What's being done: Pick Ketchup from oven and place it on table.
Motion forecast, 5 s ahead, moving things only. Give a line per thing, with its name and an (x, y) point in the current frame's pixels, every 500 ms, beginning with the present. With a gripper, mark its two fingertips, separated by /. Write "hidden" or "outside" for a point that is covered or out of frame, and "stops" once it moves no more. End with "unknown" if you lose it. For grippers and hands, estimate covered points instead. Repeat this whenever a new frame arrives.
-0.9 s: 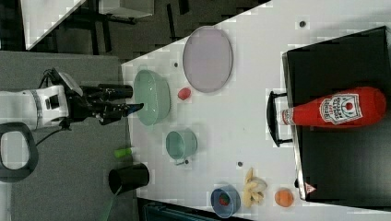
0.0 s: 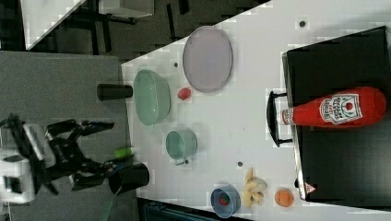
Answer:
red ketchup bottle: (339, 109) (339, 109) (339, 109) (339, 109) (343, 120) (319, 114) (295, 109) (264, 103) (182, 93) (155, 97) (181, 114)
black robot gripper: (114, 125)/(133, 159) (185, 108)/(202, 146) (256, 91)/(271, 134) (304, 90)/(312, 132) (347, 99)/(349, 142) (324, 95)/(325, 134) (301, 91)/(300, 127) (270, 87)/(269, 118) (182, 79)/(194, 102) (152, 85)/(169, 103) (177, 104)/(192, 120)

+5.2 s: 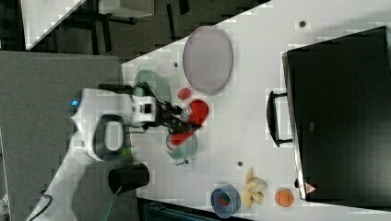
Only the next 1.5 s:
red ketchup bottle: (191, 121) (214, 119) (227, 127) (239, 134)
black robot gripper: (187, 112)/(201, 126) (210, 109)/(224, 124) (202, 112)/(214, 130) (195, 115)/(205, 135)

